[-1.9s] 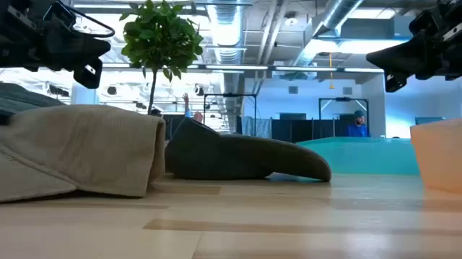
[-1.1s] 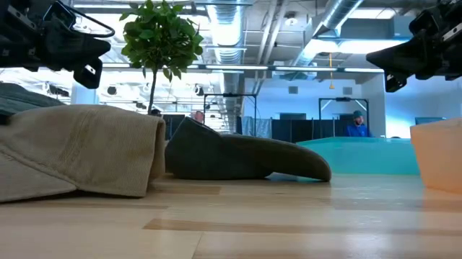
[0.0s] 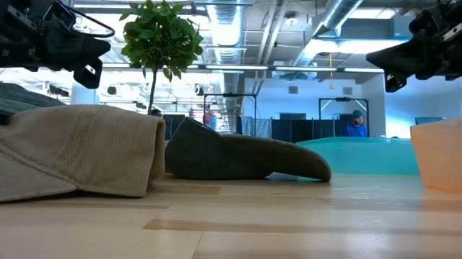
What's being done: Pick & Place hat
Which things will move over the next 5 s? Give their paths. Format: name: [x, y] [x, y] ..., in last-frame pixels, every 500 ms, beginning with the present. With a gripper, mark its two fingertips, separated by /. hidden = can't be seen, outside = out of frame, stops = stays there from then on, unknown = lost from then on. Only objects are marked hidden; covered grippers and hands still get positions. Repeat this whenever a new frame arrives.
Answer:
dark olive baseball cap: [238, 154] [238, 154] [238, 154] [238, 154] [238, 154] [238, 154] [238, 154] [238, 154] [238, 154] [238, 154] [243, 146]
robot's left gripper: [108, 45]/[108, 45] [110, 44]/[110, 44] [113, 30]/[113, 30] [144, 16]/[144, 16] [200, 15]/[200, 15] [233, 37]/[240, 31] [183, 99]/[203, 91] [136, 127]/[157, 124] [137, 146]/[156, 140] [152, 165]/[159, 163] [164, 123]/[164, 123]

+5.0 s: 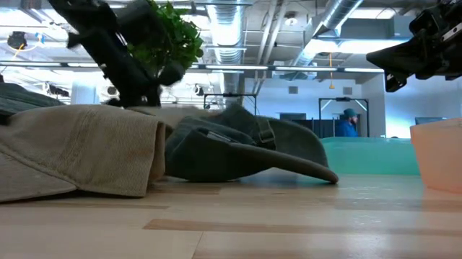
beige baseball cap: [170, 122] [171, 73] [180, 32] [200, 16] [205, 7] [207, 0] [211, 2] [227, 12] [282, 42] [329, 72] [344, 102]
robot's left gripper: [164, 123]/[164, 123] [153, 70]/[153, 70] [158, 26]/[158, 26] [178, 15]/[178, 15] outside outside outside [210, 1]/outside outside outside outside
robot's right gripper: [366, 58]/[366, 58] [366, 54]/[366, 54] [368, 33]/[368, 33] outside outside outside outside outside outside [337, 35]/[337, 35] [334, 66]/[334, 66]

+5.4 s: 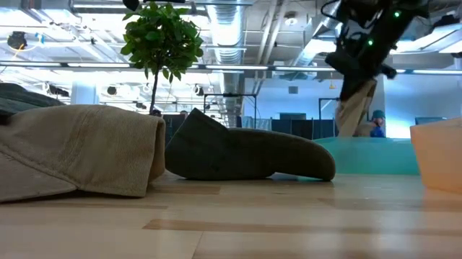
beige baseball cap: [355, 126] [370, 134] [366, 139] [365, 142] stops
robot's left gripper: outside outside outside outside outside outside [187, 1]/outside [200, 12]/[200, 12] [168, 32]/[168, 32] [123, 14]/[123, 14] [118, 11]/[118, 11]
robot's right gripper: [341, 101]/[341, 101] [372, 118]/[373, 118] [357, 126]/[358, 126] [361, 129]/[365, 128] [373, 114]/[389, 114] [339, 70]/[347, 78] [291, 44]/[292, 46] [287, 59]/[287, 60] [266, 26]/[266, 26] [195, 60]/[195, 60] [192, 120]/[195, 117]

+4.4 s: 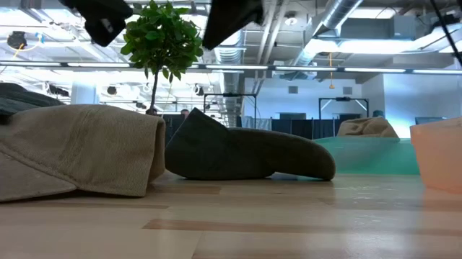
dark olive baseball cap: [240, 150] [240, 150] [246, 145] [270, 102] [333, 40] [409, 27] [439, 35] [440, 50] [442, 59] [446, 68] [451, 75]
robot's left gripper: [130, 13]/[130, 13] [117, 11]/[117, 11] [118, 12]/[118, 12] [116, 16]/[116, 16] [118, 21]/[118, 21] [117, 21]/[117, 21] [121, 13]/[121, 13] outside outside outside [217, 1]/[217, 1]
robot's right gripper: [207, 51]/[207, 51] [194, 109]/[197, 109] [221, 171]/[223, 163] [237, 101]/[238, 101] [289, 3]/[289, 3] outside outside [450, 2]/[450, 4] outside outside outside

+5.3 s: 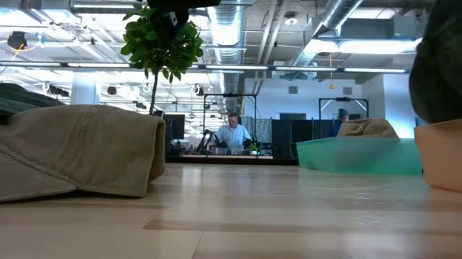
dark olive baseball cap: [456, 81] [460, 101] [459, 122] [459, 126] [459, 126] [459, 126] [459, 126] [460, 132] [460, 135] [460, 135] [460, 124]
robot's left gripper: outside [215, 3]/[215, 3] [214, 1]/[214, 1] [211, 6]/[211, 6] [188, 39]/[188, 39] [165, 43]/[165, 43] [142, 36]/[142, 36] stops
robot's right gripper: outside outside outside outside outside [416, 30]/[427, 33] [431, 67]/outside outside outside outside outside

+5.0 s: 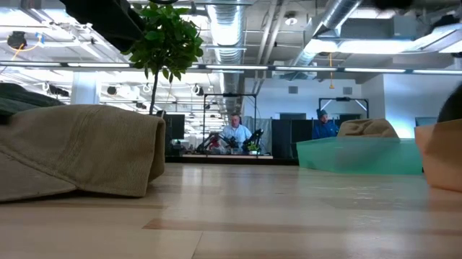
dark olive baseball cap: [460, 124] [455, 45] [457, 46] hidden hidden hidden hidden hidden hidden hidden hidden
tan corduroy cap: [78, 153] [78, 153] [78, 153] [78, 153] [78, 153] [78, 153] [78, 153] [78, 153] [78, 153] [74, 154] [66, 155]
grey-green cap: [22, 115] [22, 115] [22, 115] [22, 115] [22, 115] [22, 115] [22, 115] [22, 115] [22, 115] [17, 123] [10, 137]
robot's left gripper: [139, 36]/[139, 36] [139, 34]/[139, 34] [155, 12]/[155, 12] [167, 3]/[167, 3] [172, 7]/[172, 7] [174, 11]/[174, 11] [140, 33]/[140, 33] [68, 55]/[68, 54] [30, 91]/[25, 81] outside outside
robot's right gripper: outside outside outside outside outside outside [352, 35]/[356, 39] [316, 79]/[316, 80] [313, 75]/[313, 75] stops

